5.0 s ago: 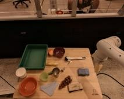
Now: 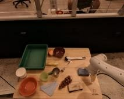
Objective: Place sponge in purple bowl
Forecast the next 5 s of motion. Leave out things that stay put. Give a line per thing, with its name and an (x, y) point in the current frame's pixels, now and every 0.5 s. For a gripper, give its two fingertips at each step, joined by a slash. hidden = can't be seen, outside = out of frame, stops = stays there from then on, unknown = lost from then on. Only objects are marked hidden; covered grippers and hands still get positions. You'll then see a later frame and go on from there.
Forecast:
robot's right gripper: (92, 81)/(86, 70) (93, 82)/(85, 70) (93, 82)/(85, 71) (93, 83)/(85, 71) (93, 83)/(85, 72) (93, 83)/(85, 72) (93, 84)/(85, 73) stops

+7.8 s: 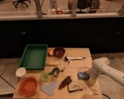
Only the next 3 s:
blue sponge: (84, 76) (84, 74) (84, 73) (84, 72) (84, 71) (85, 70) (85, 69)
robot's right gripper: (93, 85)/(85, 74) (90, 81)/(87, 77) (89, 79)/(88, 78) (89, 78)/(88, 77) (90, 75)/(90, 75) (90, 71)/(89, 71) (88, 68)/(88, 67)

